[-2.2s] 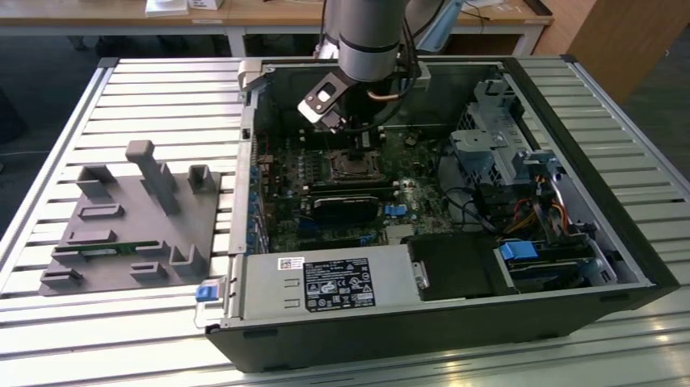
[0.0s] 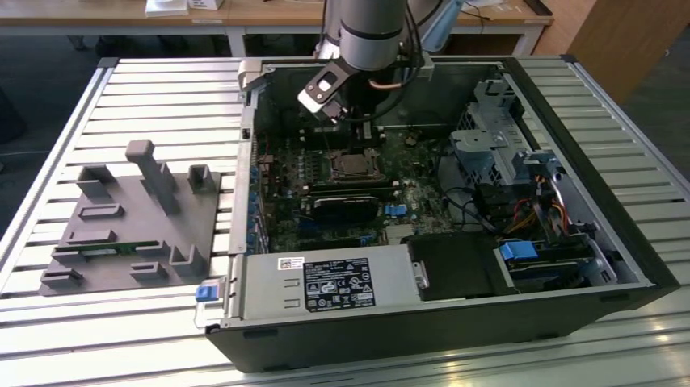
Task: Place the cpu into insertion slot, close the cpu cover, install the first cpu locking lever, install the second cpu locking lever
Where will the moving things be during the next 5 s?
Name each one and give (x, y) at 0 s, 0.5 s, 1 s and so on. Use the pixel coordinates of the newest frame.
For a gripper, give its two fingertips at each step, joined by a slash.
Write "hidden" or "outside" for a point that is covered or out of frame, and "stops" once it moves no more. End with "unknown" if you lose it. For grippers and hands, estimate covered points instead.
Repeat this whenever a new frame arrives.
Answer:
gripper: (361, 171)/(361, 171) (361, 165)/(361, 164) (362, 156)/(361, 156) stops

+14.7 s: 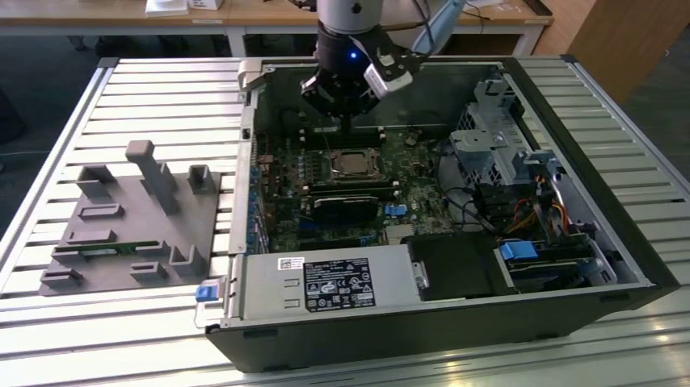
gripper: (347, 154)/(346, 154) (337, 156)/(337, 156) (331, 158)/(331, 158) (327, 159)/(327, 159) (321, 159)/(321, 159) (318, 156)/(318, 156) (317, 154)/(316, 154) (317, 153)/(316, 153) stops

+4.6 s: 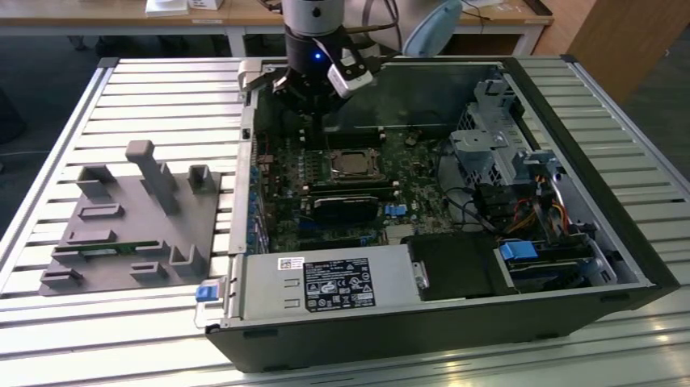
gripper: (320, 151)/(320, 151) (322, 151)/(322, 151) (327, 150)/(327, 150) (334, 150)/(334, 150) (344, 150)/(343, 150) stops

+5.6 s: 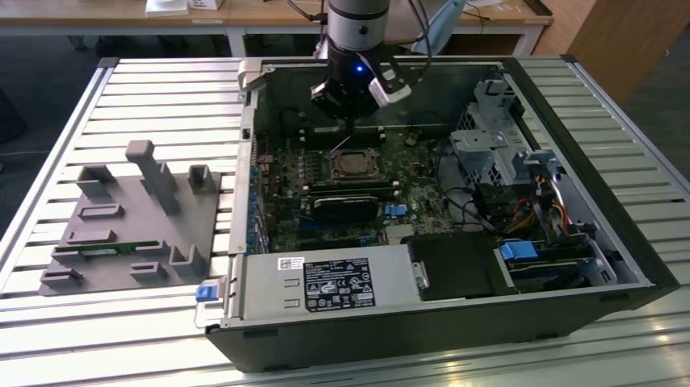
gripper: (351, 149)/(350, 149) (352, 149)/(351, 149) (352, 150)/(352, 150) (355, 149)/(354, 150) (356, 150)/(355, 150) (357, 151)/(357, 151) (359, 153)/(359, 153) (362, 154)/(361, 154) stops

